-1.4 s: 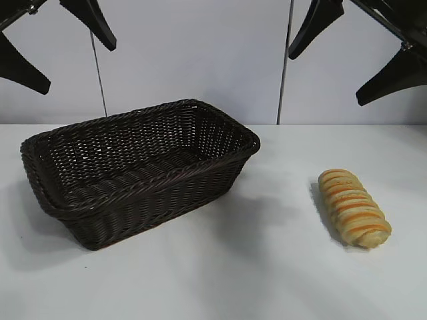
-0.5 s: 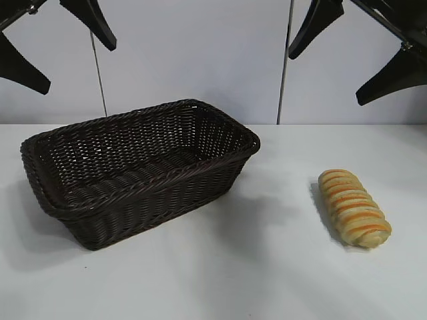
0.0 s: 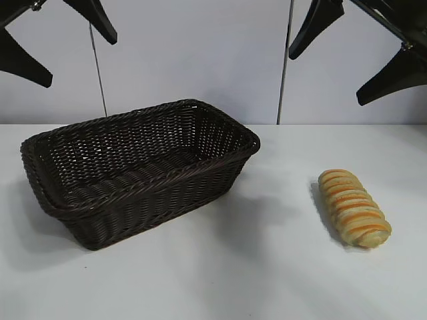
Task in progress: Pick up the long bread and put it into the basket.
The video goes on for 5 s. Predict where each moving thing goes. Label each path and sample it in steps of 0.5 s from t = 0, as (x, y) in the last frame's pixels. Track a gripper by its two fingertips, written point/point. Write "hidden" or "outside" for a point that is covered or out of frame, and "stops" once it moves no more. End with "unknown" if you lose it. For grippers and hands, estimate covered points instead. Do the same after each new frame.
dark wicker basket: (138, 171) (138, 171) (138, 171) (142, 170) (152, 166) (173, 156) (185, 166) (185, 178) stops
left gripper: (49, 85)/(115, 42) (40, 136)/(107, 98) (30, 188)/(99, 154) (32, 206)/(88, 182) (49, 182)/(71, 174) (74, 164)/(89, 159) (90, 171)/(104, 166) (75, 169)/(125, 154) (16, 81)/(80, 78) outside outside

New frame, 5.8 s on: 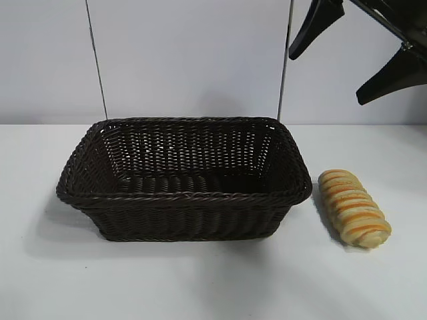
long striped bread: (354, 209) (354, 209) (354, 209) (354, 209) (354, 209) (354, 209) (355, 209) (362, 187) (371, 100) (307, 90) (213, 120)
right gripper: (291, 57)/(360, 103) (291, 58)/(360, 102) (291, 58)/(360, 103) (327, 86)/(388, 113) (377, 129)/(424, 134) (366, 165)/(404, 170) (356, 201)/(384, 205) (364, 188)/(379, 191) (372, 97)/(386, 99) (306, 86)/(320, 88) (222, 118)/(223, 116)

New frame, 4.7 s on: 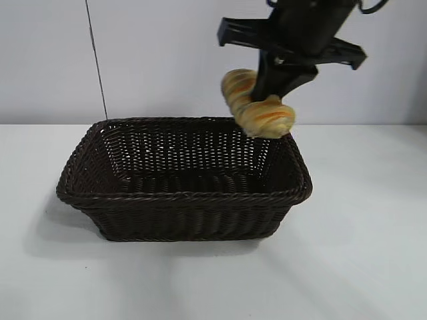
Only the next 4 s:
long striped bread: (257, 104) (188, 129) (185, 177) (180, 178) stops
right gripper: (256, 100)/(270, 102) (202, 129)/(197, 124) (199, 183)/(193, 176) (204, 122)/(174, 137) (241, 55)/(261, 59) (270, 11)/(333, 4) outside outside outside

